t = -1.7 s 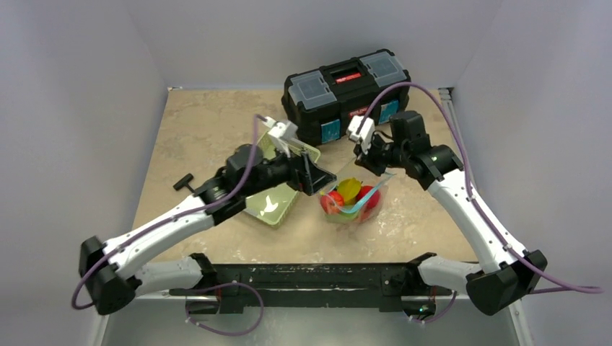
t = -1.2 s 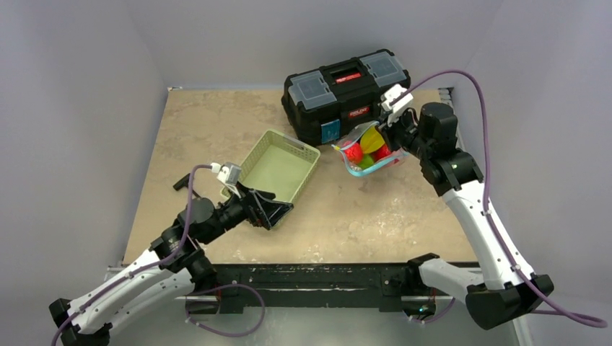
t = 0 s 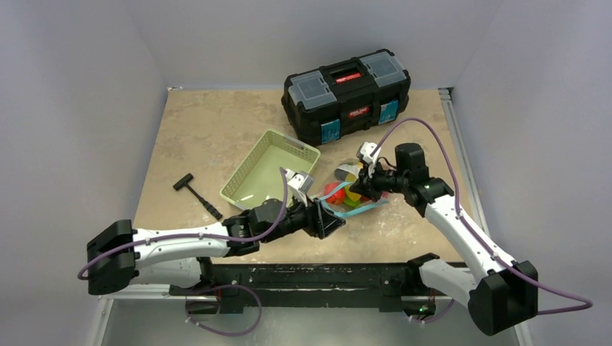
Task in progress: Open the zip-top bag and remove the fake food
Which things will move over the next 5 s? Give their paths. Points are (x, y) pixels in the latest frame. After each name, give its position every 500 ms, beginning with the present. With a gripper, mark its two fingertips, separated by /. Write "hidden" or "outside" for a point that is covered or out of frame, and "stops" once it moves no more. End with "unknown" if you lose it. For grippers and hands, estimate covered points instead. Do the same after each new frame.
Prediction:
clear zip-top bag with blue zipper: (354, 190) (354, 190) (355, 189) (357, 189) (361, 189) (365, 190) (367, 190) (368, 192) (367, 193) stops
red toy tomato: (334, 193) (334, 192) (336, 191) (337, 187) (337, 184) (337, 182) (337, 181) (336, 185) hidden hidden (322, 201)
robot's left gripper: (335, 213)/(345, 220) (336, 206)/(347, 210) (332, 200)/(346, 203) (329, 193)/(344, 195) (326, 186)/(345, 187) (326, 182)/(345, 187) (328, 183)/(346, 190) (326, 185)/(345, 193) (326, 188)/(345, 194) (330, 193)/(341, 197) (323, 193)/(335, 197)
robot's right gripper: (349, 189)/(349, 189) (349, 187)/(349, 187) (349, 187)/(349, 187) (349, 186)/(349, 186) (348, 185)/(348, 185) (344, 194)/(349, 184) (350, 155)/(356, 150) (342, 172)/(344, 170) (339, 184)/(339, 183) stops

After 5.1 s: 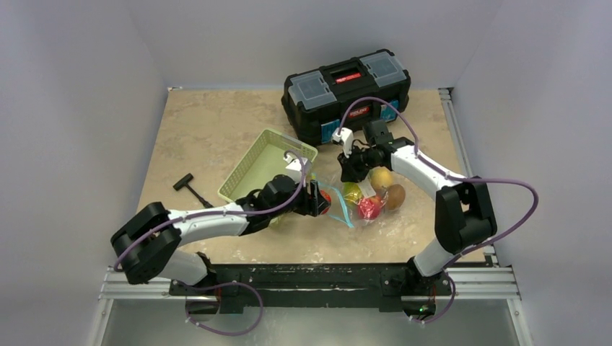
red toy tomato: (322, 201) (297, 195) (275, 189) (263, 187) hidden hidden hidden hidden hidden (250, 200) (250, 200)
robot's left gripper: (317, 198)/(330, 203) (295, 191)/(308, 195) (267, 189)/(282, 192) (256, 187)/(271, 189) (250, 190)/(274, 190) (267, 188)/(288, 194) (302, 204)/(312, 210) (304, 201)/(311, 204) (315, 201)/(322, 206) (326, 205)/(332, 209) (314, 200)/(321, 203)
robot's right gripper: (341, 180)/(342, 179) (342, 177)/(342, 175) (343, 174)/(344, 172) (343, 174)/(344, 173) (343, 174)/(344, 172) (343, 176)/(345, 171) (337, 200)/(339, 175) (329, 194)/(332, 182) (338, 193)/(338, 193) (336, 195)/(339, 184) (328, 195)/(331, 183)

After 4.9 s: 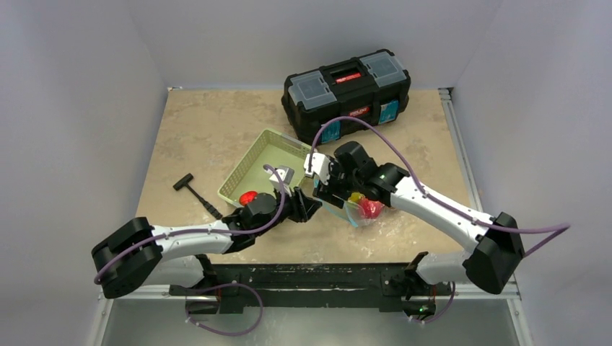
yellow toy starfruit: (353, 192) (353, 192) (354, 192) (352, 194) (352, 188) (355, 183) (351, 184) (332, 191) (312, 198) (289, 196) (277, 194)
red toy apple: (371, 207) (371, 207) (369, 206) (367, 207) (364, 206) (364, 206) (362, 207) (360, 208) (358, 209) (352, 204) (349, 203)
robot's left gripper: (314, 200)/(322, 203) (318, 202)/(326, 206) (326, 201)/(333, 206) (333, 201)/(344, 208) (340, 195)/(353, 203) (346, 188)/(360, 197) (348, 189)/(355, 193) (333, 193)/(341, 198) (308, 198)/(316, 203) (280, 195)/(289, 199) (272, 193)/(282, 197)
robot's right gripper: (325, 197)/(331, 180) (332, 189)/(332, 189) (331, 186)/(331, 186) (325, 186)/(326, 180) (367, 173)/(369, 170) (364, 179)/(365, 178) (359, 187)/(360, 185) (358, 187)/(362, 183) (357, 188)/(364, 179) stops

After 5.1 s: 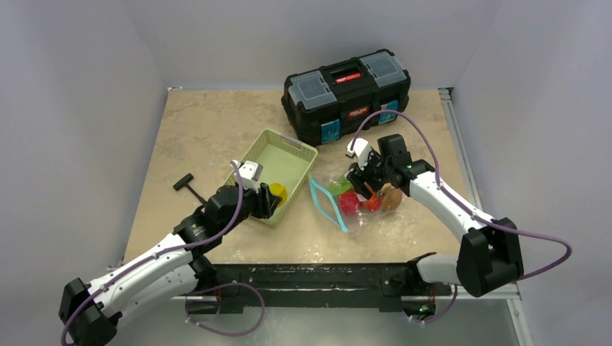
yellow toy starfruit: (275, 193) (269, 190) (263, 189) (262, 186) (265, 188) (269, 192) (283, 183) (284, 183) (284, 183) (284, 183) hidden
robot's left gripper: (271, 193)/(280, 197) (264, 190)/(274, 193) (257, 188)/(267, 189) (257, 185)/(267, 186) (259, 183)/(269, 184) (257, 180)/(275, 182) (259, 176)/(280, 181) (273, 195)/(288, 200) (288, 203)/(301, 213) (303, 212)/(311, 217) (322, 199)/(330, 205)
robot's right gripper: (356, 190)/(366, 175) (356, 190)/(366, 175) (355, 190)/(366, 174) (355, 190)/(366, 174) (355, 190)/(366, 174) (355, 191)/(365, 174) (353, 194)/(364, 176) (351, 200)/(359, 176) (352, 208)/(351, 178) (356, 209)/(353, 185) (354, 209)/(351, 194)

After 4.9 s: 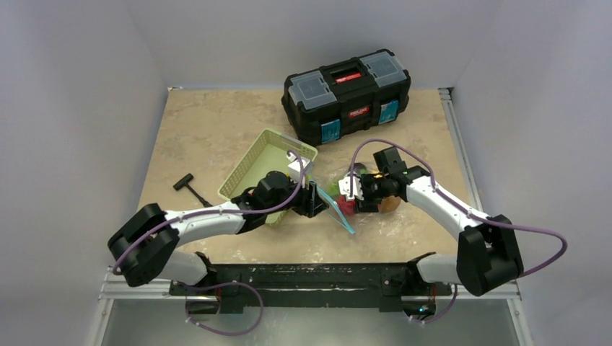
red toy apple: (346, 205) (341, 205) (340, 206) (338, 208) (335, 209) hidden (321, 205) (317, 207) (301, 212) (285, 208) (273, 194)
brown toy potato: (388, 202) (386, 204) (385, 205) (385, 205) (385, 207) (384, 213) stops
yellow toy lemon: hidden (375, 182) (374, 183) (373, 184) (373, 187) (380, 198) stops
robot's left gripper: (320, 199)/(329, 205) (329, 205)/(338, 211) (322, 206)/(333, 216) (326, 204)/(336, 213) (328, 204)/(341, 216) (331, 208)/(343, 218) (326, 206)/(337, 216) (315, 206)/(327, 217) (296, 211)/(309, 222) (279, 205)/(293, 215) (266, 193)/(282, 200)
robot's right gripper: (354, 208)/(351, 192) (352, 208)/(349, 197) (350, 209)/(349, 201) (349, 209)/(348, 203) (347, 210)/(346, 206) stops

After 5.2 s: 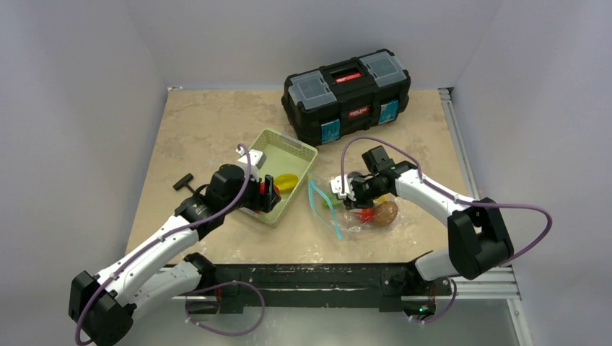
robot's left gripper: (263, 191)/(279, 197) (259, 183)/(276, 187) (258, 183)/(280, 187) (260, 186)/(282, 192) (282, 197)/(300, 208) (294, 201)/(311, 214) (296, 202)/(312, 215) (297, 202)/(312, 217) (302, 203)/(315, 219) (313, 202)/(322, 219) (315, 209)/(323, 222)
robot's right gripper: (345, 209)/(345, 208) (345, 209)/(345, 208) (346, 209)/(345, 207) (346, 211)/(345, 207) (346, 212)/(345, 209) (349, 208)/(348, 204) (350, 204)/(347, 189) (346, 203)/(341, 183) (341, 204)/(336, 187) (338, 207)/(335, 198) (338, 214)/(334, 206)

